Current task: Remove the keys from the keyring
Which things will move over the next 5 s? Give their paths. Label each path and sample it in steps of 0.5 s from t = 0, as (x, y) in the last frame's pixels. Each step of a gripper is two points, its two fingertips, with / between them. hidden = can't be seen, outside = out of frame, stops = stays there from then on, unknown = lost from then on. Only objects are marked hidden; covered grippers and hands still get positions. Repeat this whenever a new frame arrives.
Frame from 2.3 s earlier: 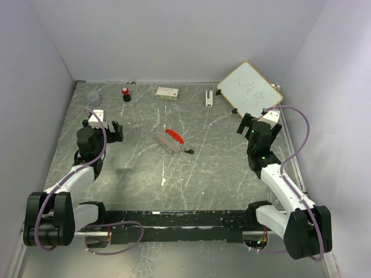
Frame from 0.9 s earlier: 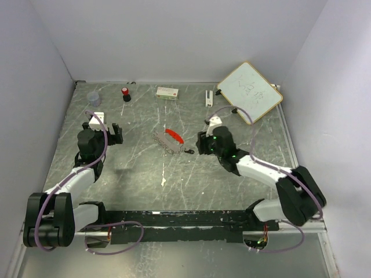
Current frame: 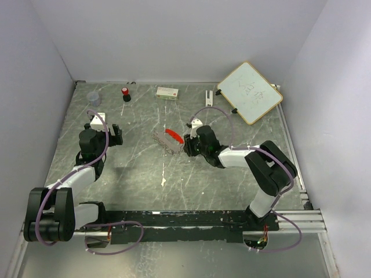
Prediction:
metal keyring holder with red handle: (169, 141) (169, 141) (168, 141) (171, 140) (177, 141) (178, 150) (187, 151) (182, 152) (176, 153) stops
small black key: hidden hidden hidden hidden hidden (176, 134) (180, 141) (180, 144) (178, 147) stops
robot's left gripper: (103, 130)/(120, 130) (104, 130)/(120, 130) (104, 130)/(119, 130) (108, 129)/(120, 130) (131, 120)/(142, 125) (151, 119)/(159, 127) (159, 121)/(165, 132) (164, 125)/(169, 136) (172, 131)/(175, 143) (175, 133)/(177, 144) (177, 135)/(179, 144)
robot's right gripper: (184, 148)/(188, 146) (182, 149)/(186, 147) (182, 149)/(183, 148) (186, 148)/(186, 148) (183, 135)/(183, 134) (182, 131)/(182, 131) (182, 133)/(182, 133) (178, 138)/(178, 137) (176, 139)/(176, 138) stops

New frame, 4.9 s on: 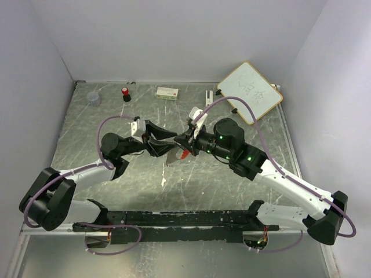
metal keyring holder with red handle: (177, 153) (180, 154) (177, 148) (174, 143) (173, 144) (173, 145) (173, 145) (173, 144) (173, 143) (174, 141) (175, 137)
small black key: (177, 145) (177, 148) (175, 144) (172, 140) (170, 140) (170, 139) (170, 139) stops
robot's left gripper: (177, 135)/(179, 144) (178, 141)/(178, 141) (173, 136)/(173, 136) (171, 131)/(171, 131) stops
robot's right gripper: (174, 138)/(174, 138) (175, 136)/(175, 136) (178, 141)/(180, 139) (175, 143)/(177, 141) (171, 141)/(173, 139) (171, 140)/(173, 137) (168, 139)/(171, 137) (167, 141)/(170, 138) (170, 135)/(170, 135) stops

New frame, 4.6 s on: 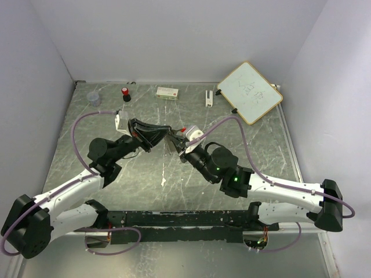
metal keyring holder with red handle: (175, 140) (175, 136) (174, 135) (177, 138) (178, 140) (177, 141) (176, 141) (175, 141) (173, 142) (178, 148) (176, 157)
robot's left gripper: (170, 128)/(170, 128) (170, 129)/(170, 129) (166, 128)/(166, 128) (167, 128)/(167, 128) (169, 129)/(169, 129) (168, 130)/(168, 130) (167, 130)/(167, 130) (167, 130)/(167, 130) (166, 130)/(166, 130) (157, 123)/(160, 128) (158, 122)/(166, 135)
robot's right gripper: (169, 135)/(169, 134) (170, 134)/(171, 134) (174, 138)/(177, 136) (179, 136)/(183, 132) (175, 134)/(180, 130) (171, 133)/(178, 127) (168, 134)/(174, 128) (167, 135)/(172, 130) (167, 134)/(168, 133) (173, 132)/(173, 131) (175, 143)/(176, 143)

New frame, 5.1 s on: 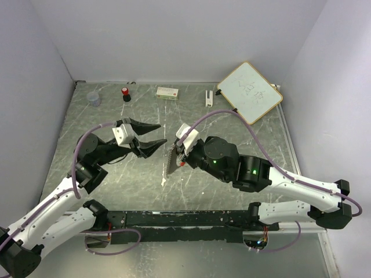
robot's left gripper: (160, 125)/(166, 139) (165, 134)/(168, 145) (168, 138)/(169, 145) (169, 140)/(171, 149) (171, 144)/(171, 146) (171, 144)/(171, 146) (172, 146)/(172, 146) (171, 146)/(171, 146) (171, 148)/(171, 148) (171, 147)/(171, 147) (169, 144)/(169, 144)
robot's right gripper: (176, 145)/(177, 144) (175, 147)/(176, 146) (174, 148)/(175, 147) (173, 148)/(173, 148) (172, 149)/(172, 148) (172, 149)/(172, 148) (173, 149)/(173, 148) (172, 149)/(172, 148) stops

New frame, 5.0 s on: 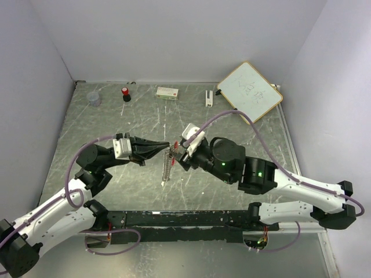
metal keyring holder with red handle: (170, 160) (170, 154) (169, 151) (168, 150) (169, 149) (170, 152) (167, 158) (165, 158) (166, 155) (163, 154) (160, 155)
robot's right gripper: (171, 150)/(180, 137) (180, 146)/(184, 142) (178, 145)/(183, 140) (172, 148)/(177, 141) (170, 148)/(175, 142) (170, 148)/(174, 142) (171, 147)/(176, 142) (169, 148)/(174, 142) (169, 146)/(169, 145) (166, 147)/(167, 147) (164, 151)/(167, 147)

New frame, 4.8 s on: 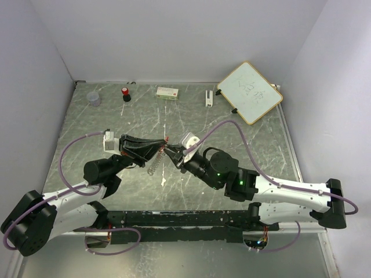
metal keyring holder with red handle: (159, 155) (161, 154) (164, 155) (169, 156) (170, 156) (165, 155) (168, 155) (168, 156) (165, 156) stops
robot's right gripper: (163, 149)/(165, 146) (169, 150)/(172, 145) (169, 148)/(172, 144) (167, 146)/(169, 143) (166, 145)/(169, 142) (169, 153)/(174, 146) (164, 156)/(171, 148) (162, 155)/(170, 146) (165, 151)/(168, 147) (167, 148)/(170, 146) (164, 149)/(169, 145)

